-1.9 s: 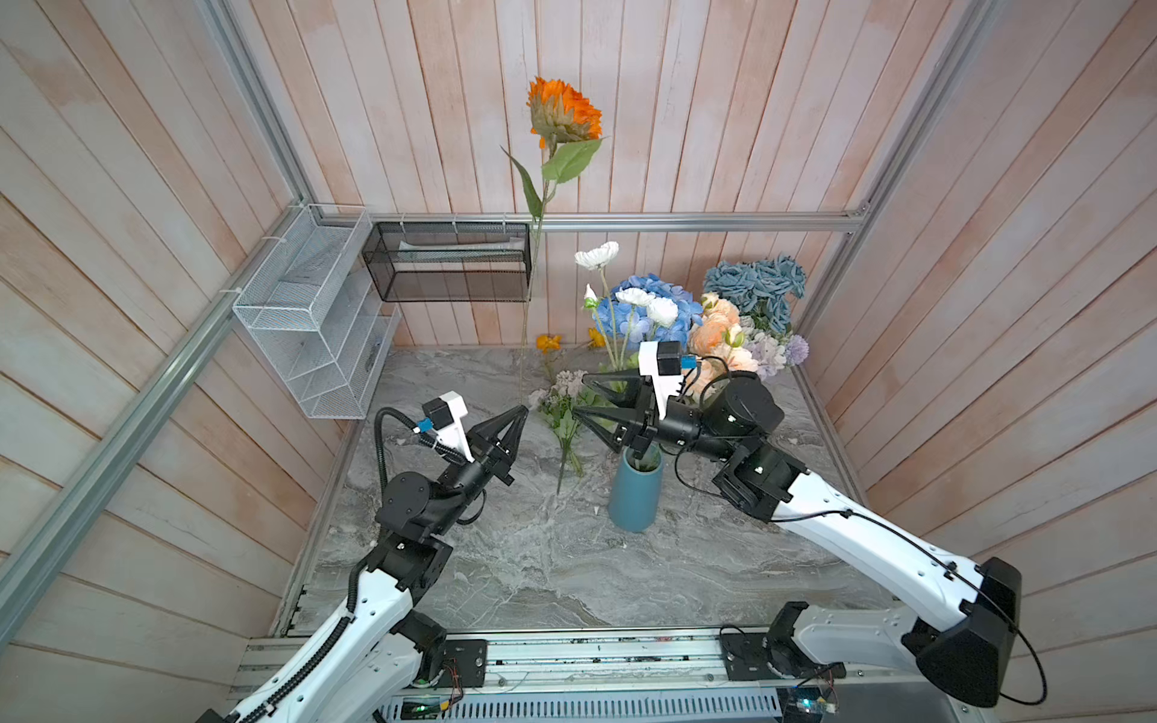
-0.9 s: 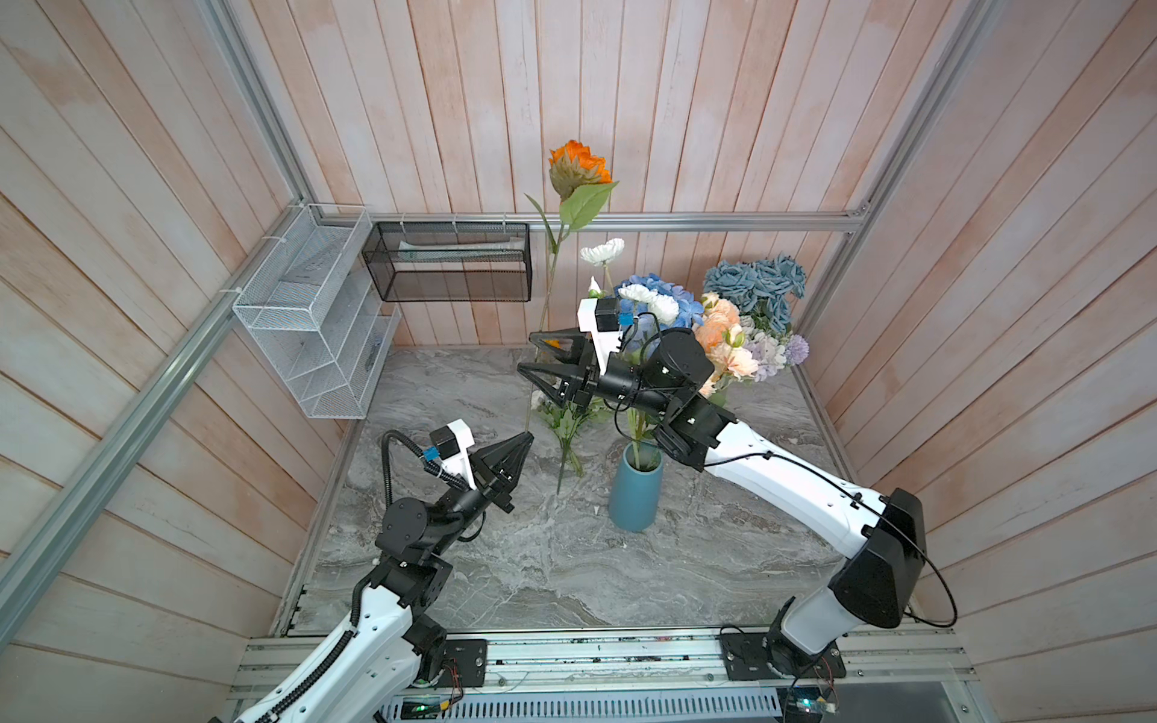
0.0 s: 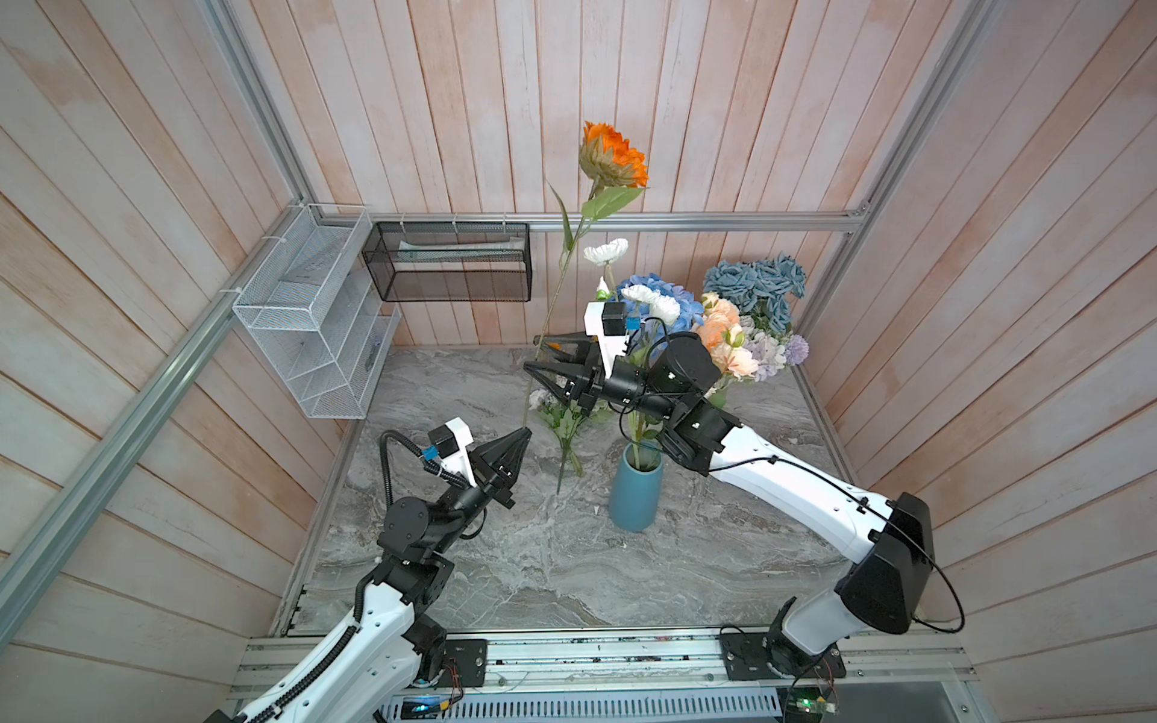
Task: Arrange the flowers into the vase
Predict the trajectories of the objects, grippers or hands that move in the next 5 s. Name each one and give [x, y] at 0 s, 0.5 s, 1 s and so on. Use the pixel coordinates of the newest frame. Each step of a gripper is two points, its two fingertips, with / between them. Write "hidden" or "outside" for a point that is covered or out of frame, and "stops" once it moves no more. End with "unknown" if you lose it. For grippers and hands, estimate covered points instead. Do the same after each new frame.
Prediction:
orange sunflower: [591, 221] [564, 240] [590, 266] [655, 317] [703, 322] [741, 300] [738, 298] [701, 322] [679, 350] [673, 373] [680, 394]
robot's left gripper: [528, 430]/[529, 431] [530, 431]/[532, 434] [502, 417]/[536, 441] [532, 432]/[565, 449] [587, 444]/[618, 472] [609, 405]/[635, 429] [612, 405]/[629, 420] [613, 405]/[629, 418] [613, 405]/[629, 418] [613, 405]/[629, 418] [596, 401]/[625, 422]
robot's right gripper: [524, 366]/[533, 343] [522, 352]/[523, 350] [548, 374]/[548, 373] [611, 433]/[612, 431] [666, 415]/[668, 414] [677, 385]/[679, 384] [670, 367]/[671, 366] [653, 391]/[655, 390] [647, 425]/[648, 423] [649, 412]/[660, 402] [653, 420]/[667, 407]

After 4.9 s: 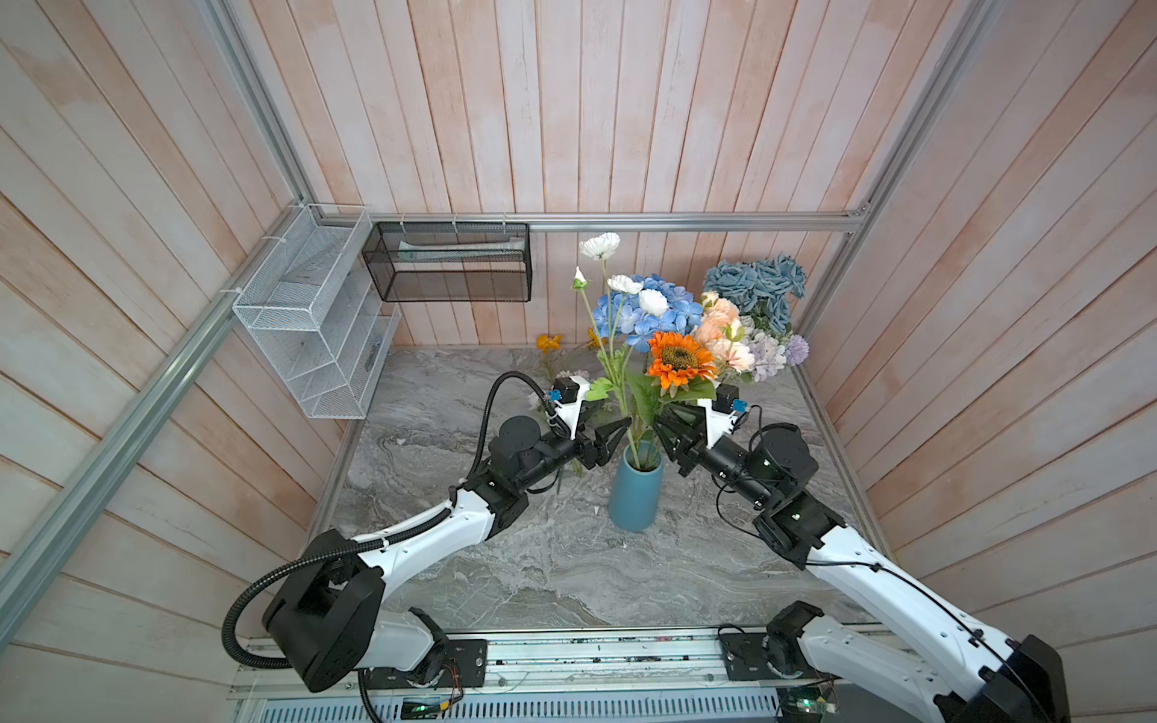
orange sunflower: [671, 390] [716, 408] [716, 404] [694, 405] [709, 406] [718, 408] [718, 408] [718, 408] [711, 402] stops
white and lilac bouquet: [566, 416] [566, 416] [566, 416] [566, 416] [566, 416] [570, 415] [571, 407] [568, 396] [544, 355] [514, 326] [491, 335]
robot's left gripper: [604, 401]/[630, 421] [558, 423]/[584, 432] [554, 461]/[573, 465] [547, 462]/[566, 464] [555, 467]/[570, 469] [563, 459]/[567, 460] [561, 462]/[562, 462] [562, 448]/[564, 448] [552, 416]/[554, 416] [521, 401]/[523, 401] [516, 416]/[517, 416]
robot's right gripper: [649, 415]/[662, 404] [679, 430]/[699, 411] [679, 422]/[703, 405] [667, 437]/[690, 421] [669, 459]/[694, 445] [674, 459]/[700, 445] [679, 457]/[705, 443] [683, 448]/[709, 432] [710, 429]/[734, 404] [641, 405]/[657, 374] [539, 417]/[550, 381]

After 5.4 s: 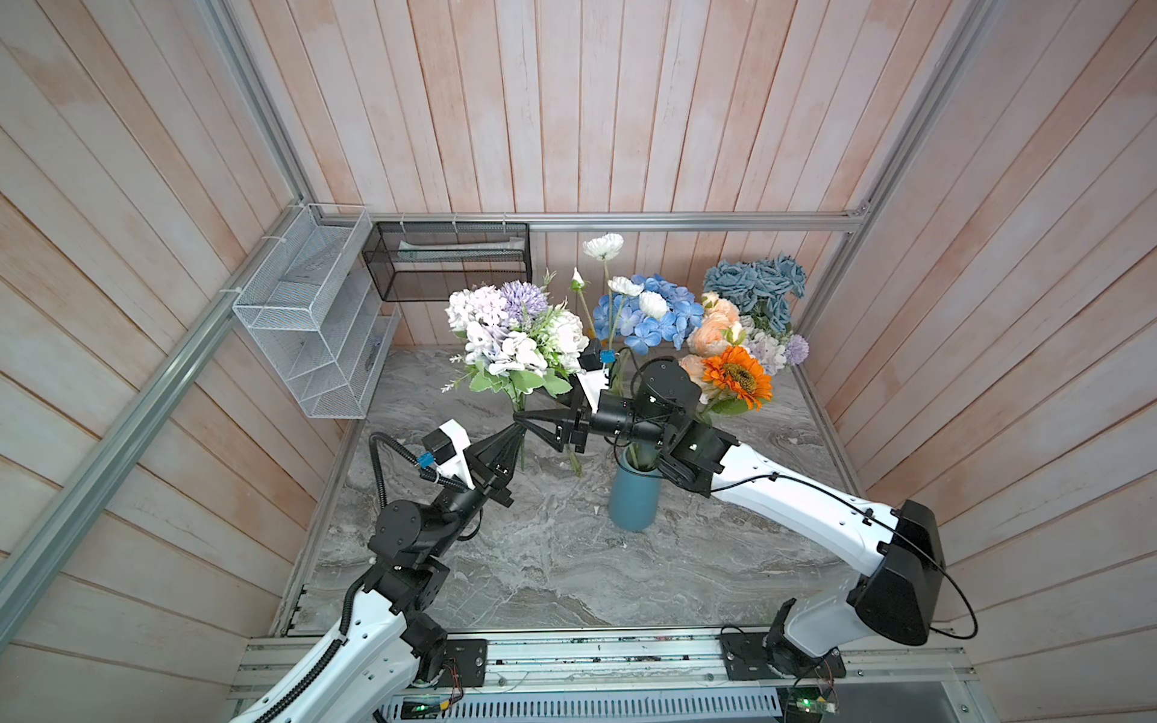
white and lilac bouquet: [517, 351] [517, 354] [569, 368] [625, 383] [652, 393] [654, 411] [649, 432] [638, 451] [632, 453] [640, 453] [631, 458]
robot's left gripper: [522, 425]/[523, 426] [523, 426]/[524, 427] [495, 423]/[531, 451] [523, 430]/[555, 446] [588, 406]/[613, 428] [596, 392]/[618, 407] [596, 390]/[618, 405] [595, 390]/[617, 404] [590, 391]/[613, 404] [581, 396]/[606, 405] [557, 401]/[588, 404]
robot's right gripper: [514, 417]/[525, 386] [512, 409]/[513, 407] [526, 412]/[526, 410] [604, 423]/[605, 421] [645, 424]/[646, 422] [647, 430]/[648, 429] [646, 451]/[647, 449] [646, 462]/[662, 446] [648, 456]/[657, 449] [653, 463]/[664, 455] [664, 474]/[682, 465]

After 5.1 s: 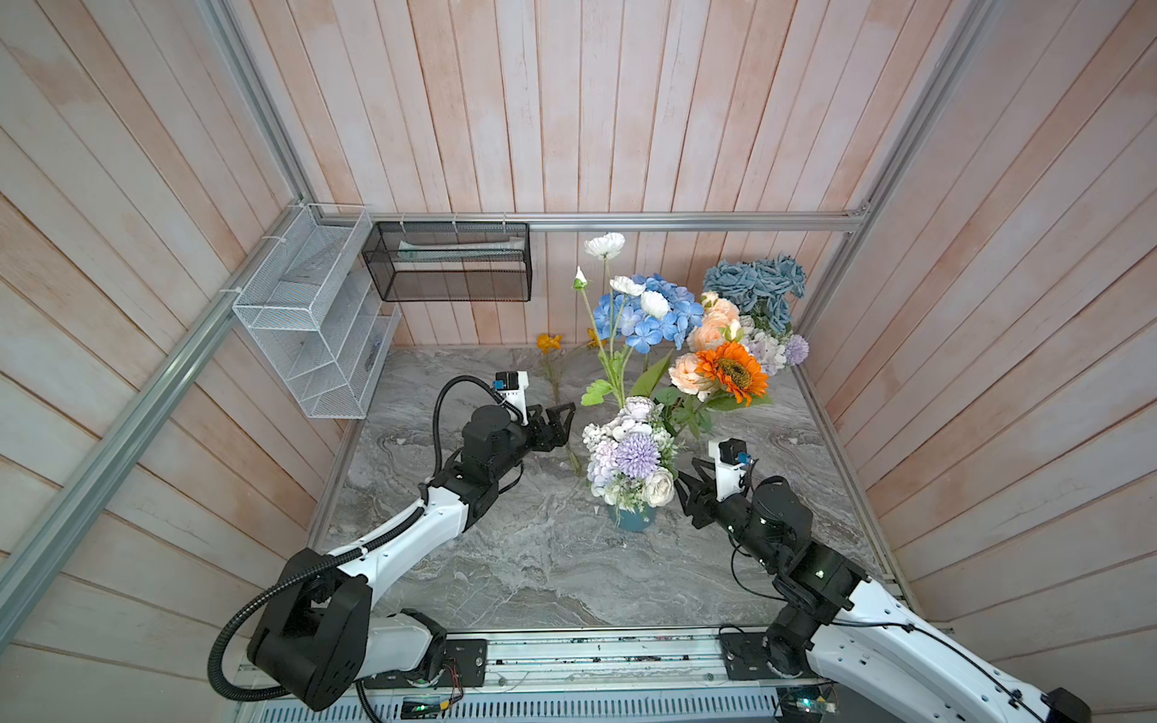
yellow poppy stem: [566, 380] [566, 380] [566, 380] [572, 381] [570, 399] [551, 420] [549, 397] [552, 349] [537, 304] [523, 283] [519, 286]
robot's left gripper: [542, 408]/[574, 407] [541, 435]/[570, 431] [561, 434]/[581, 435] [562, 429]/[568, 429] [548, 442]/[549, 442] [526, 481]/[527, 481] [529, 474]/[530, 474] [540, 439]/[541, 439] [533, 419]/[534, 419] [502, 412]/[503, 412] [508, 418]/[509, 419]
robot's right gripper: [671, 470]/[692, 461] [717, 437]/[747, 441] [719, 429]/[748, 435] [728, 422]/[759, 429] [731, 413]/[764, 420] [721, 411]/[753, 416] [718, 407]/[751, 410] [736, 372]/[771, 356] [592, 402]/[620, 355] [505, 405]/[533, 370] [494, 404]/[508, 383]

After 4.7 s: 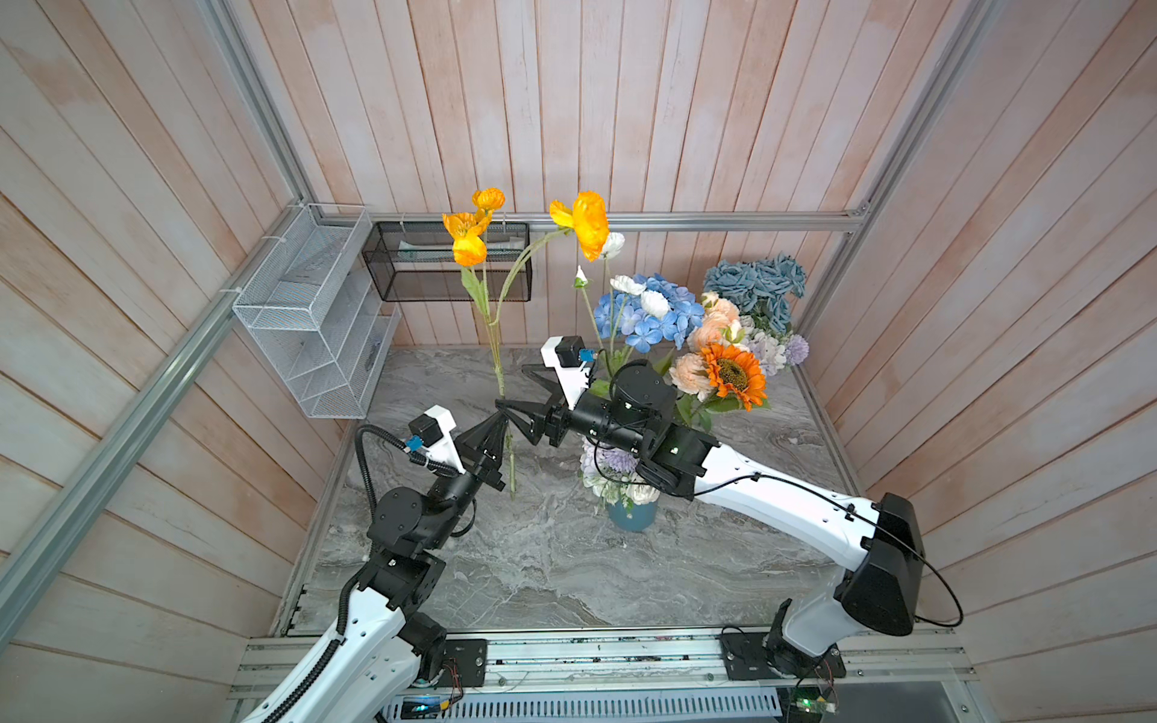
white and lilac bouquet: [624, 459] [620, 459] [620, 459] [620, 459] [620, 459] [624, 457] [624, 452] [621, 438] stops
yellow poppy stem: [517, 282] [521, 289] [519, 293] [517, 296] [703, 244] [832, 318] [795, 347] [793, 338] [788, 348] [778, 376] [763, 412]
robot's left gripper: [505, 413]/[506, 413] [506, 417]/[507, 418] [509, 419]/[510, 420] [475, 414]/[514, 429] [488, 445]/[525, 447] [562, 482]/[599, 503] [605, 463]/[643, 490] [591, 431]/[630, 452] stops
robot's right gripper: [496, 404]/[520, 372] [494, 405]/[503, 390] [495, 405]/[496, 403] [499, 401]/[500, 400] [576, 379]/[577, 376] [671, 422]/[672, 420] [707, 419]/[709, 418] [701, 398]/[703, 397] [688, 396]/[690, 395] [678, 407]/[679, 405] [670, 431]/[672, 430]

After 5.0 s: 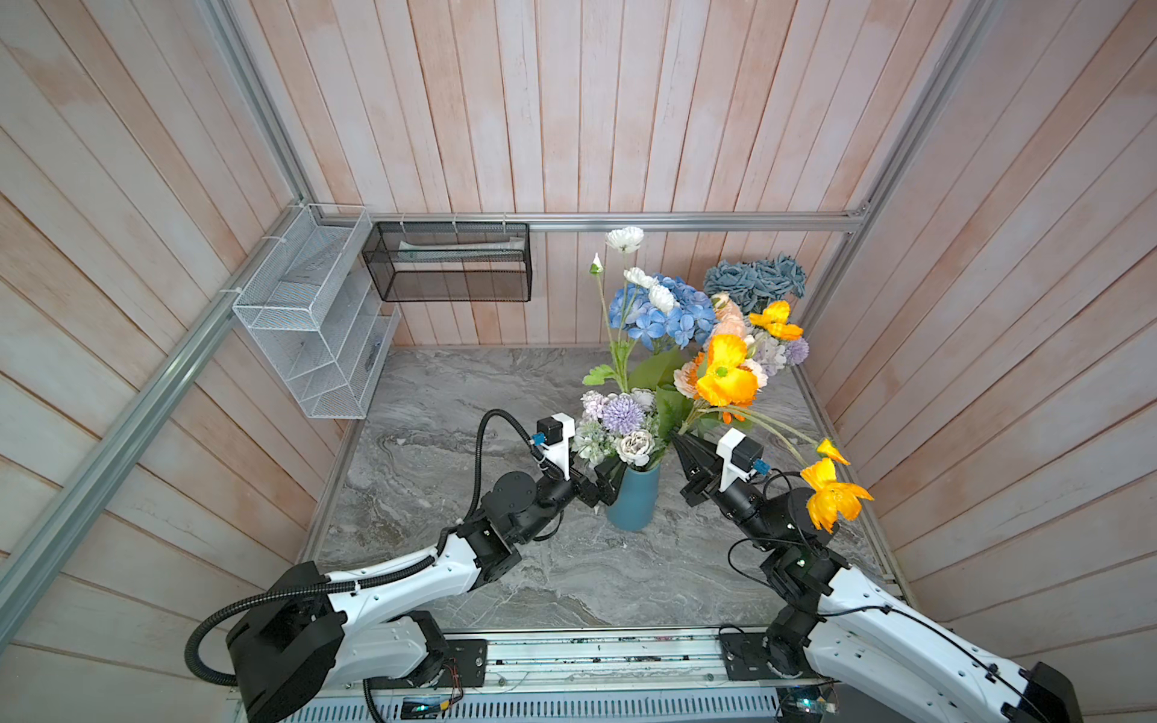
yellow poppy stem: [763, 412] [790, 461] [772, 493] [739, 480] [732, 482] [732, 487] [715, 485] [693, 481] [701, 485] stops
robot's left gripper: [591, 429]/[630, 451] [590, 429]/[629, 450] [589, 428]/[629, 449] [589, 427]/[628, 449] [589, 427]/[628, 448] [589, 427]/[628, 448] [589, 427]/[628, 448] [587, 427]/[627, 448] [582, 426]/[622, 446] [581, 427]/[620, 445] [561, 425]/[599, 443]
robot's right gripper: [670, 431]/[672, 430] [668, 441]/[684, 427] [679, 424]/[681, 422] [657, 436]/[661, 433] [664, 449]/[682, 433] [677, 435]/[680, 433] [660, 441]/[663, 439] [648, 450]/[652, 447] [637, 467]/[657, 450] [640, 485]/[671, 462] [643, 501]/[677, 477]

